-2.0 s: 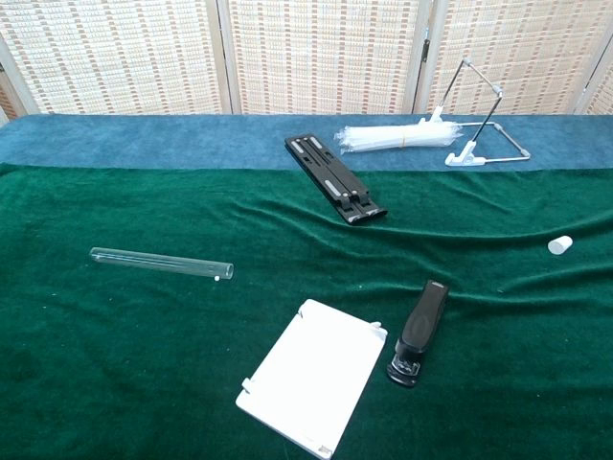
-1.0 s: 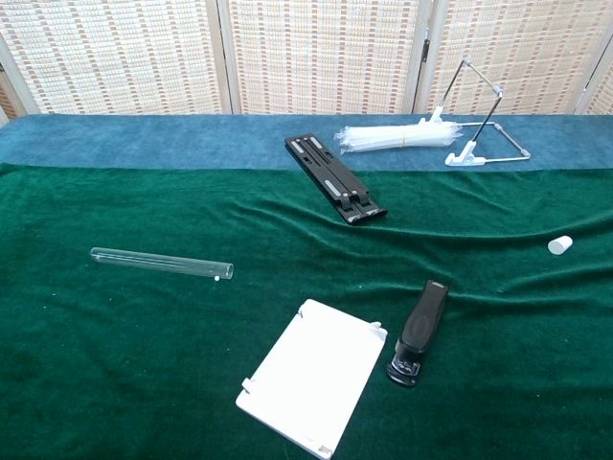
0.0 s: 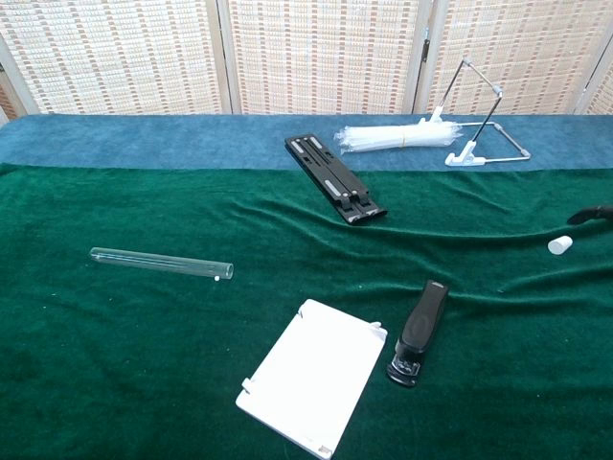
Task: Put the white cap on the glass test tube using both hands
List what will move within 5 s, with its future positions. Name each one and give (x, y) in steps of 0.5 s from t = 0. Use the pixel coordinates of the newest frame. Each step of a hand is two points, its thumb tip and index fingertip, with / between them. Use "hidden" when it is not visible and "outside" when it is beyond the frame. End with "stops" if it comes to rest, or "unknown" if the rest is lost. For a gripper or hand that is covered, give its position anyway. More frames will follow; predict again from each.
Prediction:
white cap: (560, 245) (560, 245) (561, 245) (573, 234) stops
right robot hand: (611, 261)/(569, 222) (605, 275)/(553, 242) (607, 280)/(554, 249) (611, 266)/(573, 230) (611, 262)/(576, 224) (611, 225)/(599, 180) outside outside (611, 228)/(596, 207) (589, 237)/(575, 219) (581, 237)/(571, 223)

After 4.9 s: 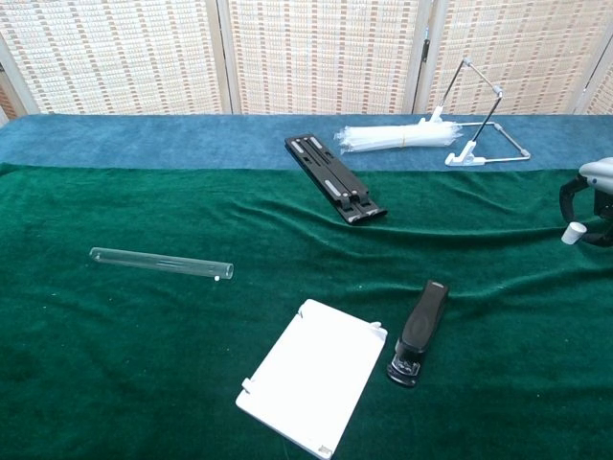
white cap: (574, 233) (574, 234) (580, 210) hidden hidden hidden hidden hidden hidden (574, 135) (455, 114)
glass test tube: (162, 263) (162, 263) (162, 263) (162, 263) (162, 263) (162, 263) (161, 264) (158, 264) (167, 255) (210, 224) (260, 213)
left robot hand: outside outside outside (35, 211)/(61, 184) (129, 251)/(151, 224) (165, 268)/(175, 249) (157, 268)/(161, 252) (156, 270)/(157, 254) (164, 262)/(165, 247) (201, 235)/(202, 219) (246, 229)/(250, 214)
right robot hand: (581, 237)/(571, 222) (580, 237)/(572, 225) (588, 212)/(578, 199) outside outside outside outside outside outside (590, 138)/(572, 119) (473, 116)/(452, 98)

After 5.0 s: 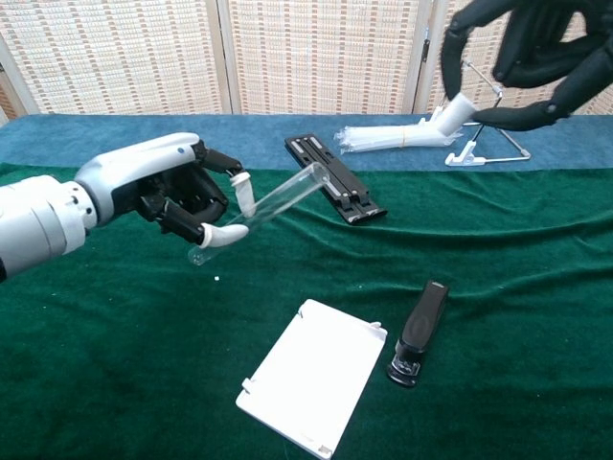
white cap: (455, 114) (377, 127) (362, 127) (366, 129) (358, 136) (347, 144) (339, 151) (341, 164) (320, 195) (278, 232) (263, 247)
glass test tube: (260, 213) (288, 209) (289, 210) (291, 212) (289, 212) (285, 214) (279, 217) (270, 217) (240, 224) (199, 238) (189, 249)
left robot hand: (246, 229)/(250, 214) (277, 226)/(278, 213) (279, 225)/(280, 214) (278, 230)/(279, 217) (277, 230)/(278, 217) (275, 230)/(277, 218) (272, 231)/(274, 218) (262, 229)/(263, 217) (234, 231)/(235, 218) (199, 243)/(199, 229) (174, 235)/(187, 209)
right robot hand: (473, 116)/(452, 98) (395, 128)/(373, 110) (379, 128)/(358, 110) (382, 130)/(362, 113) (374, 137)/(354, 119) (363, 145)/(343, 127) (353, 150)/(328, 128) (350, 150)/(297, 101) (378, 139)/(310, 60) (477, 125)/(416, 36) (578, 128)/(524, 43)

